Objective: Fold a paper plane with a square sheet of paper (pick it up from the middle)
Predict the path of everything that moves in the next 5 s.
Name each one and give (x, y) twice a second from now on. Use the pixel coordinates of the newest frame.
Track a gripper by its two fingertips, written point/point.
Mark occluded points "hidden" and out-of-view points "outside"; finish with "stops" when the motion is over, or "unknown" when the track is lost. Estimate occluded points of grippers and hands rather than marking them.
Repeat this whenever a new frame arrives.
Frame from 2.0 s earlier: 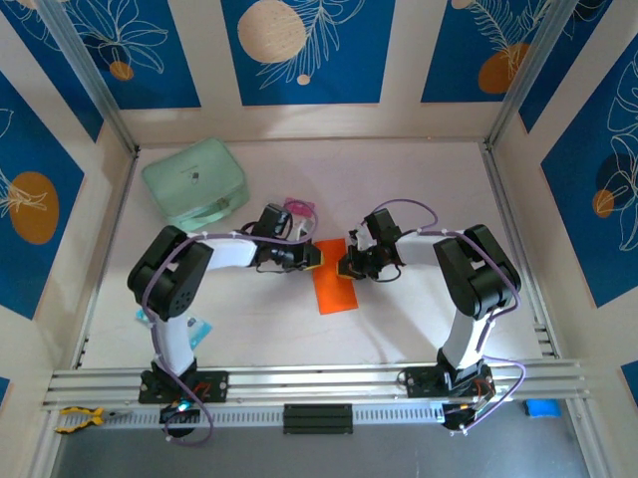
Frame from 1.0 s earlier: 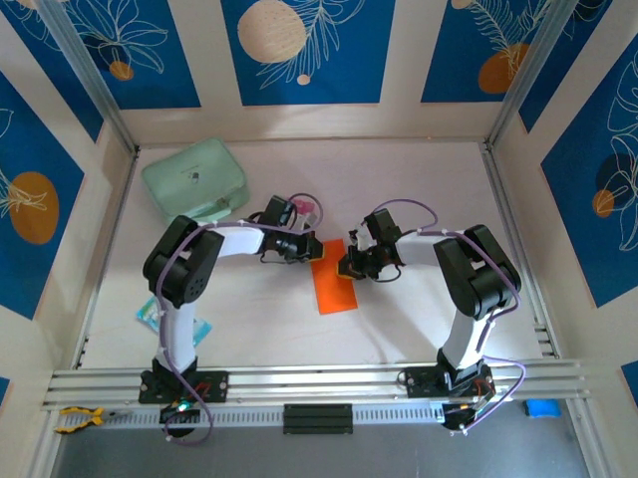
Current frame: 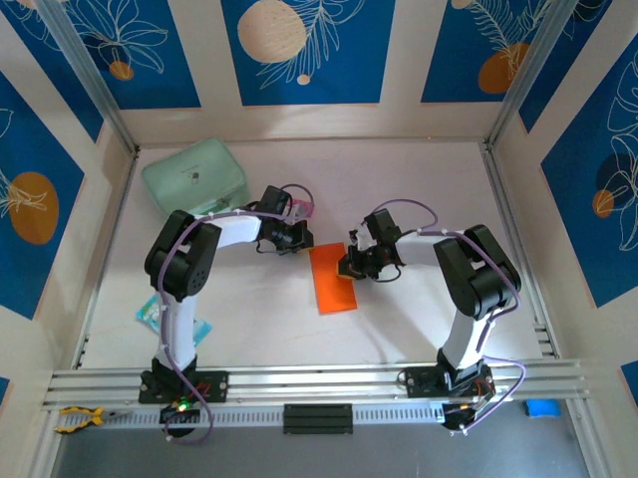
robot's left gripper: (311, 247)/(312, 246) (305, 243)/(305, 243) (303, 238)/(304, 238) (317, 256)/(317, 256) (324, 255)/(325, 255) (320, 260)/(320, 260) stops
robot's right gripper: (340, 274)/(340, 274) (340, 275)/(340, 275) (339, 275)/(340, 275) (342, 267)/(344, 269) (351, 285)/(358, 289) (351, 297)/(361, 303) (352, 302)/(362, 308) (345, 289)/(353, 295) (345, 289)/(354, 296) (347, 293)/(356, 302) (347, 295)/(357, 304)

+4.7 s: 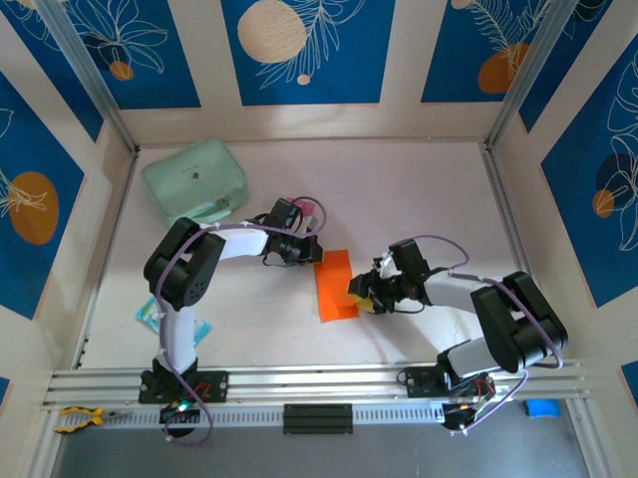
orange sheet of paper: (336, 285) (336, 285) (336, 285) (337, 285) (338, 283) (342, 278) stops
robot's left gripper: (322, 261)/(323, 261) (322, 261)/(323, 261) (323, 261)/(323, 261) (323, 261)/(323, 261) (322, 259)/(327, 258) (321, 258)/(330, 258) (342, 290)/(357, 306) (344, 286)/(361, 311) (349, 289)/(357, 300) (349, 291)/(349, 291) (346, 288)/(347, 288)
robot's right gripper: (347, 294)/(356, 303) (347, 298)/(356, 307) (345, 293)/(354, 300) (344, 284)/(352, 290) (348, 286)/(349, 287) (355, 276)/(356, 277) (353, 275)/(355, 277) (353, 274)/(354, 276) (353, 274)/(354, 276) (363, 268)/(367, 272) (365, 285)/(367, 286)

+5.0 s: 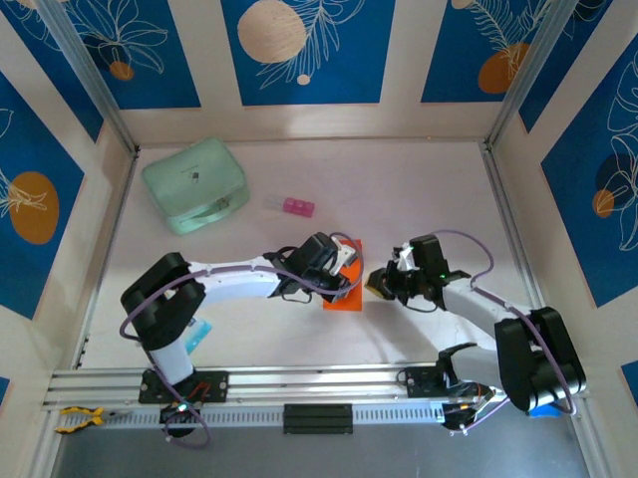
robot's right gripper: (366, 284)/(367, 285) (353, 289)/(353, 290) (352, 288)/(352, 288) (360, 291)/(361, 292) (357, 292)/(357, 293) (354, 292)/(355, 293) (352, 300)/(352, 300) (356, 303)/(357, 303) (359, 298)/(359, 298) stops

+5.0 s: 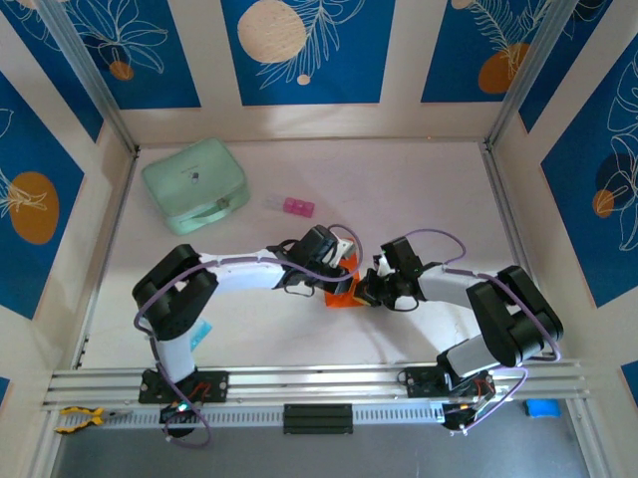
robot's left gripper: (347, 283)/(349, 284) (347, 280)/(348, 280) (341, 277)/(341, 278) (334, 281)/(335, 281) (333, 279)/(333, 279) stops

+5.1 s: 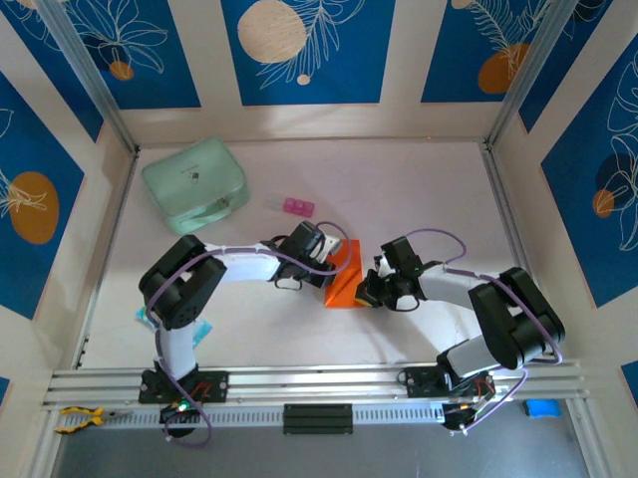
robot's right gripper: (357, 298)/(358, 298) (361, 297)/(362, 298) (363, 285)/(365, 286) (354, 283)/(354, 284) (341, 280)/(342, 280) (340, 281)/(341, 281) (340, 284)/(341, 284) (345, 283)/(345, 284) (351, 280)/(351, 281) (356, 273)/(356, 273) (359, 268)/(359, 268)

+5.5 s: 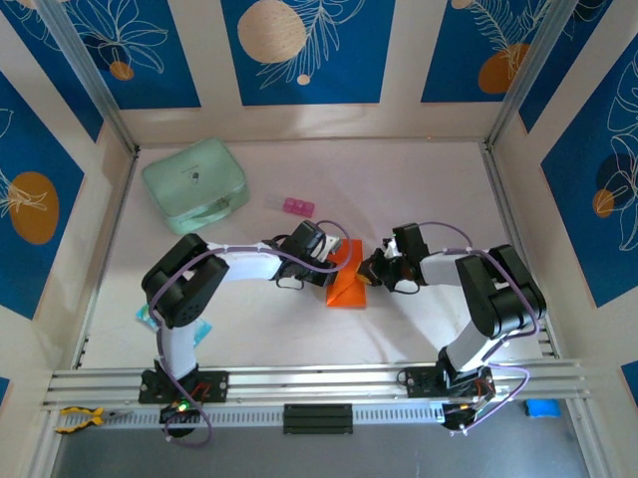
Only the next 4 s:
robot's left gripper: (333, 277)/(333, 278) (333, 277)/(333, 278) (333, 277)/(333, 278) (332, 277)/(333, 278) (328, 268)/(334, 270) (341, 291)/(343, 291) (342, 296)/(344, 296) (335, 304)/(337, 304) (326, 307)/(327, 308)
robot's right gripper: (358, 273)/(359, 274) (370, 266)/(370, 266) (347, 275)/(347, 276) (349, 280)/(349, 280) stops

